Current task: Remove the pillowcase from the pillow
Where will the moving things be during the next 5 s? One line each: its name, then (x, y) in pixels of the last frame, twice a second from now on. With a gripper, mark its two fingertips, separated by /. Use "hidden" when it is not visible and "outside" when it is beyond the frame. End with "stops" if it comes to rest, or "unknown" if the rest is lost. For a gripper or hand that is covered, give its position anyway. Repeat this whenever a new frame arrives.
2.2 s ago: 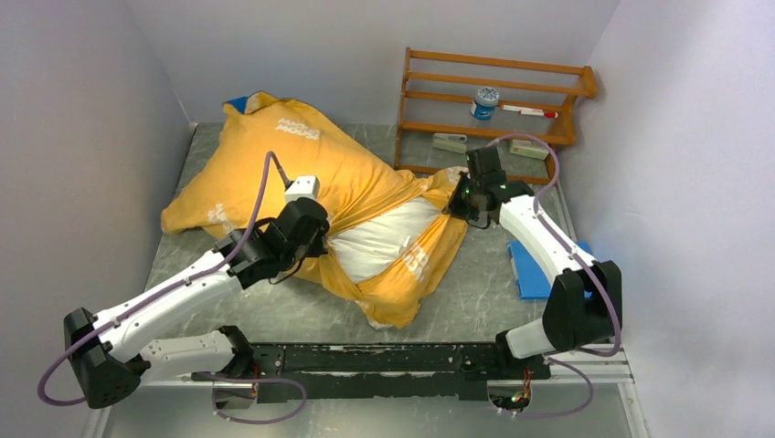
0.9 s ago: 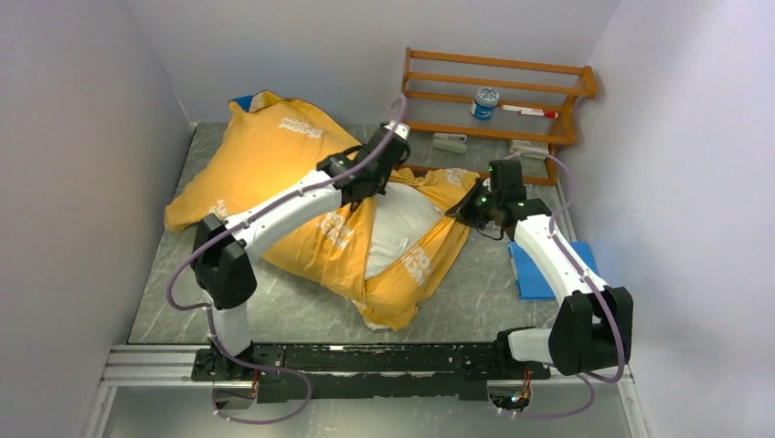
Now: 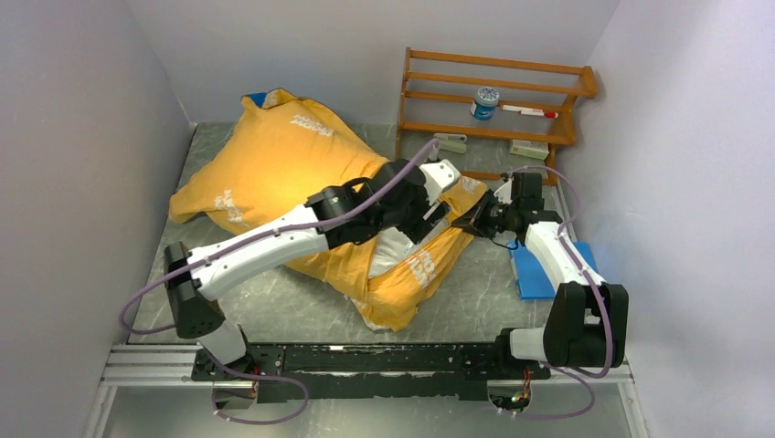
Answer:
robot's left gripper: (410, 198)/(432, 223) (409, 215)/(417, 225) (388, 223)/(388, 224) (381, 224)/(388, 230) (362, 227)/(381, 238) (341, 241)/(362, 252) (333, 237)/(337, 238) (316, 227)/(317, 227) (332, 236)/(332, 237) (336, 243)/(336, 243) (338, 242)/(338, 242)
robot's right gripper: (454, 225)/(455, 225) (458, 225)/(458, 225) (454, 227)/(454, 227) (426, 230)/(446, 241) (400, 251)/(421, 265) (388, 269)/(404, 279) (417, 286)/(423, 290) (413, 288)/(421, 292) (393, 283)/(415, 292) (371, 303)/(394, 312) (360, 306)/(384, 311)

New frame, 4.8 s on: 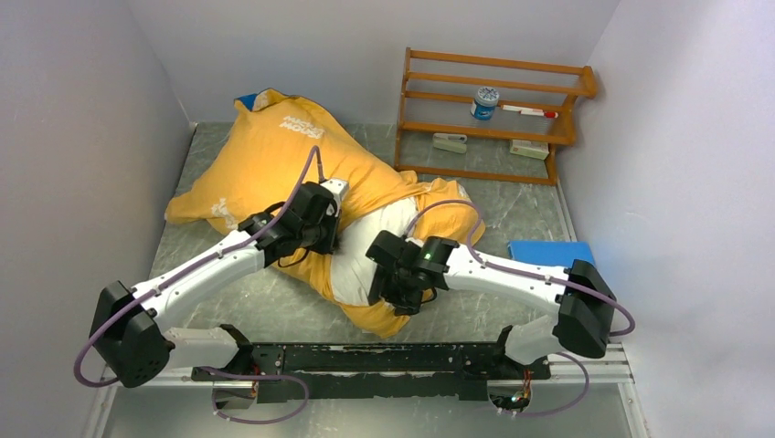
robot's left gripper: (336, 243)/(337, 243) (336, 238)/(336, 238) (332, 236)/(332, 236) (335, 228)/(335, 228) (335, 224)/(339, 225) (337, 217)/(341, 218) (336, 213)/(353, 220) (365, 215)/(384, 227) (389, 236)/(405, 254) (400, 246)/(409, 277) (402, 229)/(406, 265)
robot's right gripper: (370, 305)/(394, 313) (378, 316)/(391, 318) (380, 318)/(393, 320) (406, 298)/(422, 304) (404, 288)/(427, 298) (432, 243)/(461, 256) (434, 248)/(452, 258) (412, 265)/(433, 275) (424, 276)/(440, 287) (419, 273)/(432, 284) (420, 273)/(431, 285)

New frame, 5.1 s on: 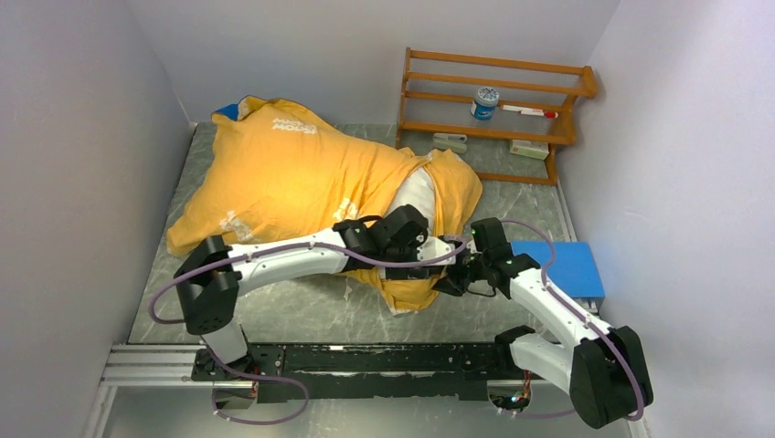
robot's left gripper: (406, 236)/(407, 267) (404, 245)/(404, 245) (400, 236)/(400, 236) (397, 232)/(397, 233) (390, 234)/(390, 235) (405, 237)/(413, 273) (404, 242)/(405, 243) (396, 216)/(397, 217) (382, 236)/(382, 237) (366, 248)/(366, 249) (363, 257)/(364, 258)
robot's right gripper: (421, 272)/(431, 285) (422, 269)/(437, 289) (433, 272)/(435, 274) (437, 273)/(438, 274) (431, 269)/(431, 270) (430, 273)/(430, 273) (432, 269)/(432, 270) (431, 271)/(431, 272) (423, 256)/(424, 256) (425, 241)/(442, 252) (435, 225)/(445, 229)

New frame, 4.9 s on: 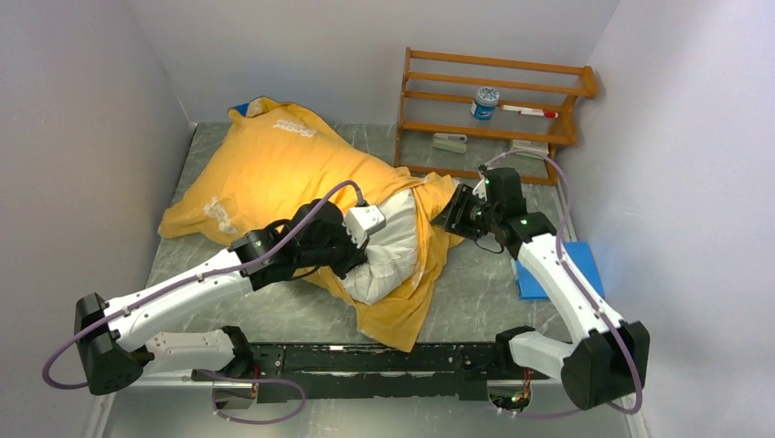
white pillow: (311, 206) (308, 208) (302, 212) (300, 216) (299, 219) stops
robot's left gripper: (366, 256)/(366, 257) (355, 260)/(355, 261) (334, 266)/(335, 267) (360, 222)/(384, 251) (371, 249)/(393, 278) (374, 262)/(374, 262) (374, 262)/(374, 262) (377, 248)/(398, 278) (393, 256)/(401, 272) (388, 262)/(389, 263) (381, 266)/(382, 267)
robot's right gripper: (433, 221)/(446, 227) (454, 223)/(454, 223) (452, 240)/(453, 241) (443, 224)/(455, 230) (413, 243)/(430, 250) (425, 249)/(428, 250) (444, 242)/(447, 243) (437, 245)/(440, 246) (448, 244)/(450, 246) (441, 244)/(444, 246) (427, 244)/(442, 255)

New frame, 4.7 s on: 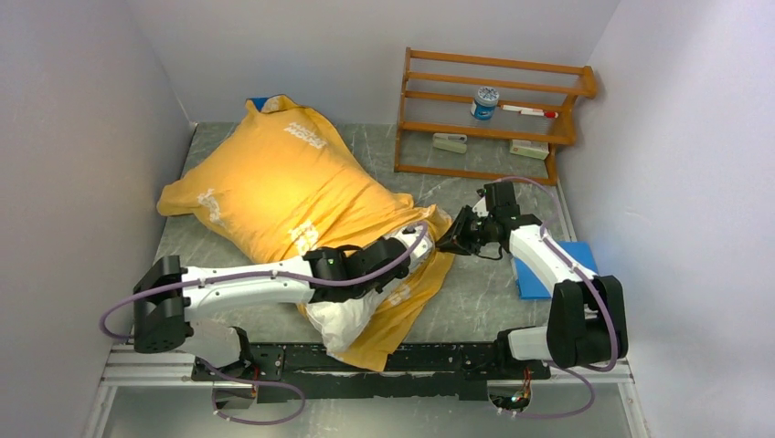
robot's left gripper: (386, 264)/(387, 265) (381, 267)/(381, 268) (371, 260)/(380, 272) (401, 252)/(415, 287) (391, 264)/(392, 266) (367, 265)/(368, 266) (375, 258)/(377, 259) (378, 251)/(379, 252) (378, 251)/(379, 252) (367, 254)/(369, 256) (368, 274)/(369, 276)
robot's right gripper: (437, 244)/(441, 247) (431, 247)/(432, 248) (437, 244)/(437, 244) (439, 247)/(439, 247) (440, 248)/(441, 249) (432, 247)/(435, 250) (409, 256)/(427, 263) (398, 255)/(418, 265) (409, 258)/(423, 266) (411, 238)/(425, 247) (409, 222)/(424, 229)

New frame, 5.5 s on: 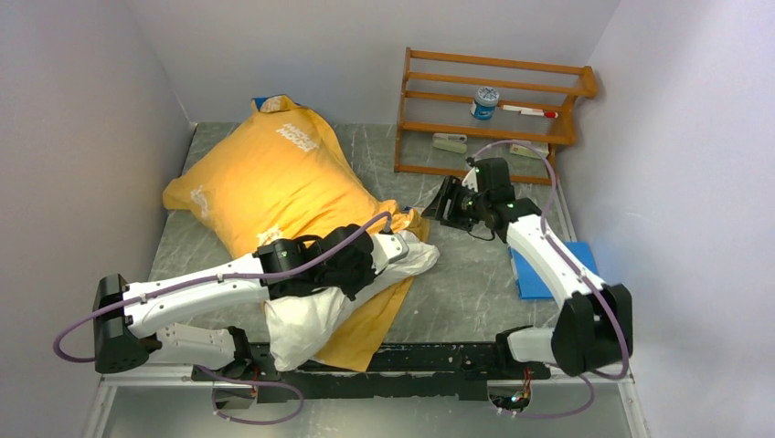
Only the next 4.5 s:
robot's left gripper: (372, 280)/(373, 282) (374, 281)/(375, 283) (375, 284)/(376, 285) (375, 287)/(376, 288) (380, 289)/(381, 291) (384, 288)/(385, 290) (383, 288)/(384, 290) (381, 289)/(382, 291) (381, 286)/(382, 288) (390, 266)/(392, 268)
robot's right gripper: (423, 214)/(440, 221) (407, 228)/(423, 237) (406, 226)/(411, 229) (406, 209)/(407, 210) (384, 191)/(385, 192) (414, 196)/(439, 203) (399, 219)/(418, 231) (370, 196)/(384, 211) (361, 181)/(379, 193) (430, 215)/(459, 229)

